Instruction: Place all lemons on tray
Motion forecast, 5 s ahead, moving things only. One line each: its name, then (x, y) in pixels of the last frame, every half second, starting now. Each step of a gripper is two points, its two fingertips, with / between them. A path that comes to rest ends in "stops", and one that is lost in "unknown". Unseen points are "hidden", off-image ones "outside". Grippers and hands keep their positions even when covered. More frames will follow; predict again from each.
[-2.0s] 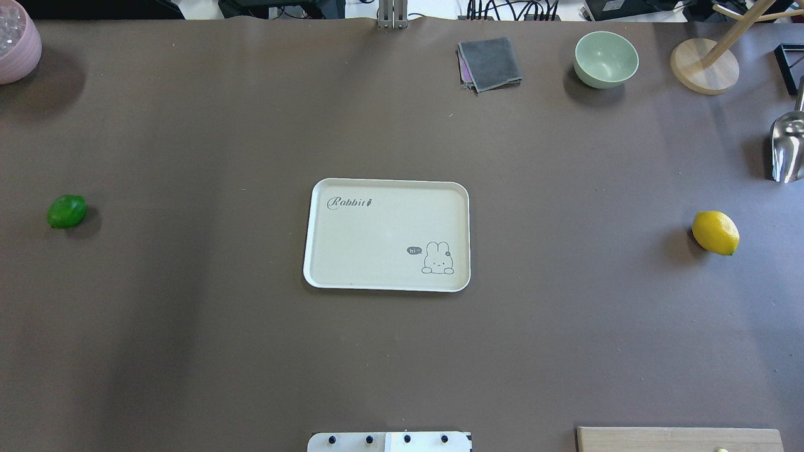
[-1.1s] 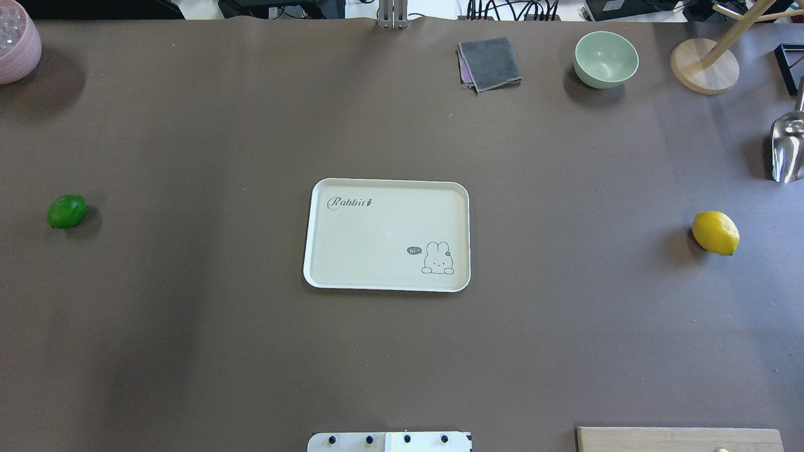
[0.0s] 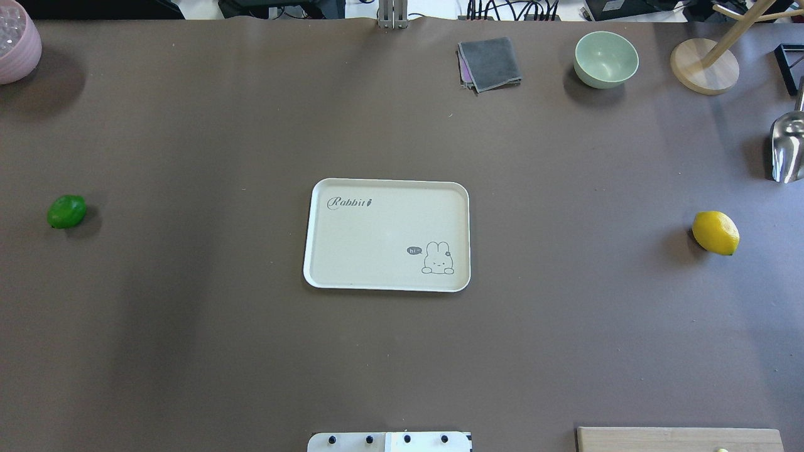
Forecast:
green lime: (67, 211) (67, 211) (67, 211) (67, 211) (69, 211) (71, 211) (88, 203) (182, 182) (286, 192) (348, 209) (360, 215)
robot's left gripper: outside outside (4, 140)/(37, 162) (54, 173)/(86, 191) (47, 195)/(78, 212) (55, 211)/(75, 224) (78, 204)/(93, 214) (160, 175)/(175, 181) (298, 201)/(315, 204) (335, 213)/(357, 216) (300, 191)/(336, 195)
robot's right gripper: outside outside (796, 192)/outside (781, 197)/outside stops

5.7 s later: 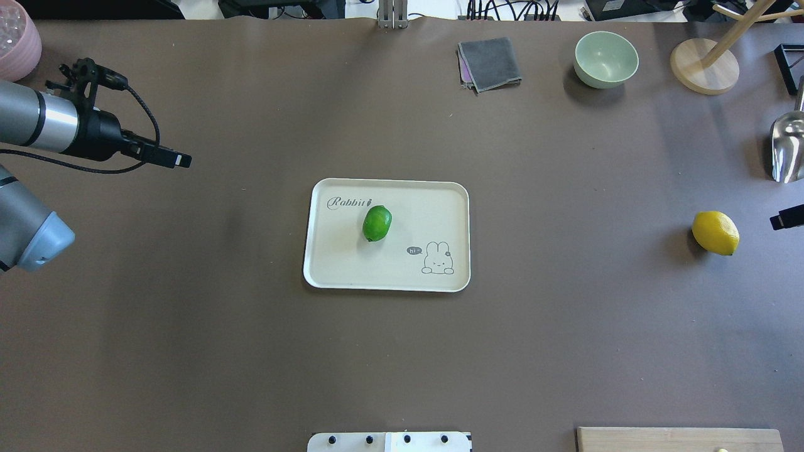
yellow lemon: (716, 234) (716, 234) (716, 234) (716, 234) (661, 229) (569, 220) (480, 213) (461, 223) (442, 233) (433, 237) (433, 237)
robot's left gripper: (160, 149)/(190, 162) (150, 149)/(179, 165) (150, 149)/(180, 165) (151, 149)/(180, 164) (156, 145)/(185, 161) (155, 147)/(184, 162) (147, 155)/(176, 171) (145, 157)/(174, 173) (143, 159)/(172, 174) (141, 159)/(170, 174) (89, 131)/(119, 145)
robot's right gripper: (760, 223)/outside (708, 217)/(750, 205) (687, 232)/(728, 220) (687, 242)/(728, 229) (686, 241)/(716, 232) (600, 208)/(631, 210) (455, 213)/(486, 225) (410, 241)/(441, 252) (413, 242)/(445, 250) (411, 228)/(458, 240) (467, 206)/(520, 211)

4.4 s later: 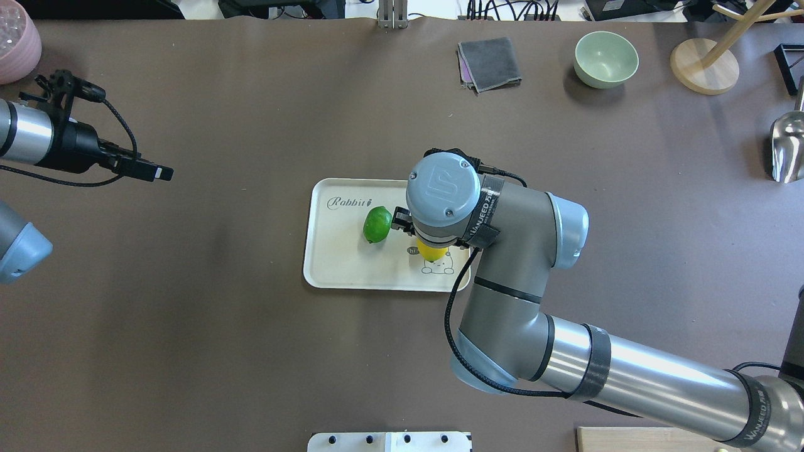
robot's left gripper: (142, 160)/(171, 175) (110, 139)/(140, 153) outside/(12, 118) outside outside outside outside outside stops
robot's right gripper: (409, 231)/(456, 243) (443, 212)/(494, 219) (596, 188)/(653, 179) outside outside outside outside outside outside outside outside

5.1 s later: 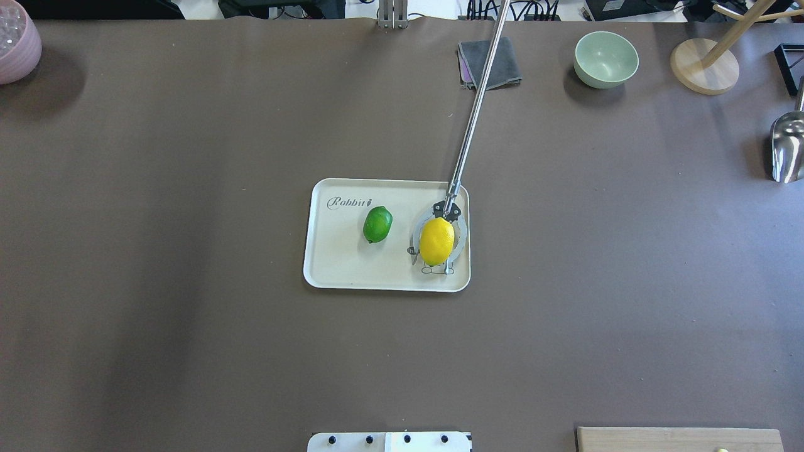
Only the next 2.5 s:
yellow lemon: (437, 241) (585, 222) (656, 222) (699, 224) stops
long metal reacher tool: (469, 136) (575, 124) (625, 108) (614, 97) (439, 115) (425, 127)

